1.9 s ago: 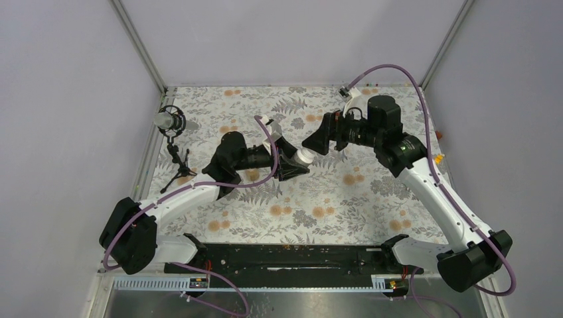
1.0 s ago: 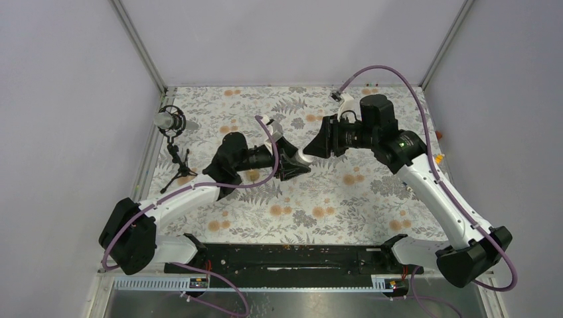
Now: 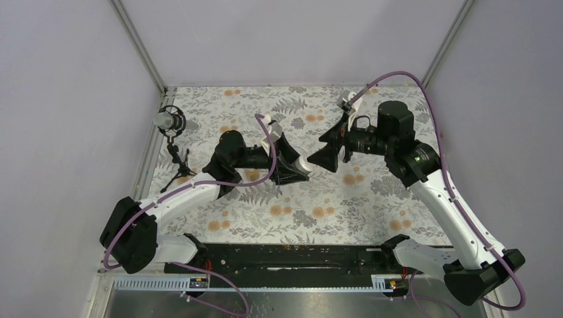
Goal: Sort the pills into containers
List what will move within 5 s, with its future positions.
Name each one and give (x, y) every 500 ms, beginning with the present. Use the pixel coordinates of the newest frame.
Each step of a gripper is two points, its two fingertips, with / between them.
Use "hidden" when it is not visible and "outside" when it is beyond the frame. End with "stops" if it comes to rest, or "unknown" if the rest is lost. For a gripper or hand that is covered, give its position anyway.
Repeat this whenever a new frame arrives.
robot's left gripper: (310, 165)/(309, 177) (307, 156)/(310, 166) (308, 160)/(310, 171) (309, 165)/(308, 178) (307, 168)/(306, 180) (301, 163)/(304, 175) (289, 163)/(297, 172) (281, 168)/(290, 177) (276, 168)/(284, 178) stops
robot's right gripper: (308, 157)/(319, 139) (303, 145)/(311, 144) (305, 151)/(311, 146) (305, 161)/(309, 152) (304, 162)/(306, 153) (309, 138)/(317, 134) (336, 164)/(347, 165) (341, 173)/(352, 175) (345, 176)/(355, 178) stops

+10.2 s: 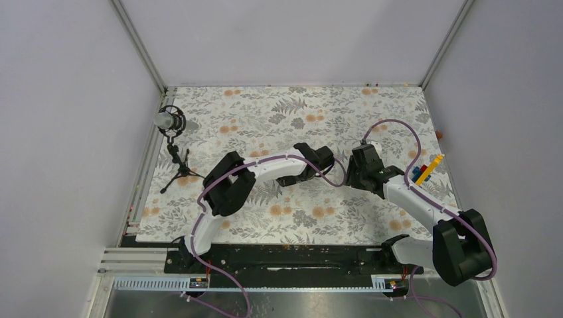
white pill bottle: hidden hidden hidden hidden hidden hidden hidden (293, 148) (301, 162) (301, 168) (303, 167)
robot's left gripper: (273, 165)/(276, 177) (273, 165)/(276, 177) (273, 162)/(275, 175) (272, 165)/(275, 177) (271, 164)/(277, 175) (270, 160)/(279, 171) (273, 148)/(284, 157) (296, 146)/(304, 156) (304, 160)/(308, 173) (307, 166)/(310, 179) (308, 165)/(311, 178)
robot's right gripper: (347, 180)/(358, 183) (348, 181)/(358, 183) (348, 181)/(358, 183) (348, 181)/(358, 183) (348, 179)/(358, 181) (348, 178)/(358, 181) (346, 176)/(356, 178) (339, 163)/(349, 165) (325, 154)/(333, 153) (313, 162)/(320, 159) (311, 162)/(319, 158)

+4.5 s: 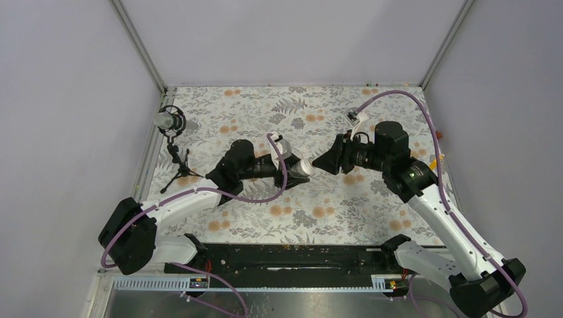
white pill bottle: (301, 168) (303, 167) (305, 167) (306, 168) (307, 169) (308, 164) stops
robot's left gripper: (307, 166)/(310, 179) (308, 165)/(311, 178) (310, 165)/(313, 178) (311, 166)/(314, 178) (313, 168)/(315, 180) (315, 163)/(318, 174) (315, 164)/(318, 176) (317, 164)/(321, 175) stops
robot's right gripper: (313, 162)/(320, 158) (311, 162)/(319, 158) (309, 158)/(316, 154) (308, 160)/(315, 156) (308, 162)/(314, 157) (309, 155)/(317, 151) (310, 156)/(318, 154) (310, 157)/(319, 156) (307, 161)/(320, 159) (309, 161)/(327, 157) (313, 154)/(328, 150)

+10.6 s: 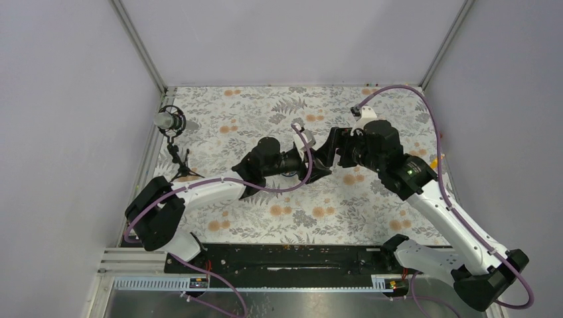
robot's left gripper: (326, 160)/(331, 171) (324, 165)/(328, 177) (326, 166)/(329, 179) (326, 167)/(329, 180) (325, 168)/(329, 180) (322, 171)/(326, 182) (321, 166)/(326, 178) (324, 168)/(328, 180) (322, 171)/(327, 183) stops
robot's right gripper: (316, 152)/(336, 150) (320, 155)/(340, 152) (321, 164)/(336, 160) (322, 164)/(332, 161) (323, 164)/(333, 160) (320, 164)/(330, 165) (320, 160)/(330, 161) (321, 163)/(331, 162) (320, 166)/(331, 166) stops

